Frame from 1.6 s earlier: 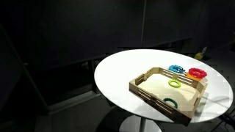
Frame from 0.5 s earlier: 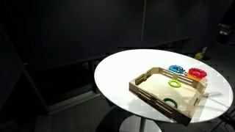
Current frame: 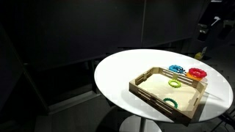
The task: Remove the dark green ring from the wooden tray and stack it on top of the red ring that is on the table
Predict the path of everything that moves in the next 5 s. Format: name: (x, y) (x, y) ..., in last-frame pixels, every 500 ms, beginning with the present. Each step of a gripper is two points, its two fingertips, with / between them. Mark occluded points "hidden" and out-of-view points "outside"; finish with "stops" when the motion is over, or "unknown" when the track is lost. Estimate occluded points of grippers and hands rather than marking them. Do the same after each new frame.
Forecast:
gripper: (220, 40)/(202, 42) (206, 53)/(191, 57) (204, 55)/(190, 59) (204, 55)/(190, 59) (204, 56)/(190, 60) (200, 64)/(186, 68) (195, 70)/(182, 76) (188, 76)/(177, 83) (187, 78)/(176, 85) (181, 81)/(171, 88) (178, 86)/(168, 93)

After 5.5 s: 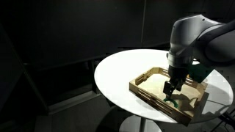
dark green ring: (170, 104) (170, 104) (170, 104) (170, 103) (170, 102) (171, 100) (170, 93) (173, 81) (179, 70) (185, 68) (190, 65)
gripper: (178, 90)/(168, 98) (179, 93)/(170, 101) (180, 94)/(171, 102) (180, 95)/(172, 103) (177, 96)/(171, 101) (174, 98)/(172, 99) (174, 91)/(173, 92) (176, 80)/(175, 81) (184, 70)/(182, 71) (191, 66)/(189, 66) (198, 63)/(195, 63)

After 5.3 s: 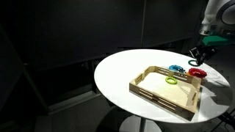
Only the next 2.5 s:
dark green ring: (194, 63) (195, 67) (196, 71) stops
gripper: (201, 64)/(198, 64) (204, 67)/(201, 68) (209, 68)/(198, 68) (209, 67)/(192, 67) (206, 67)/(189, 69) (213, 65)/(197, 68)

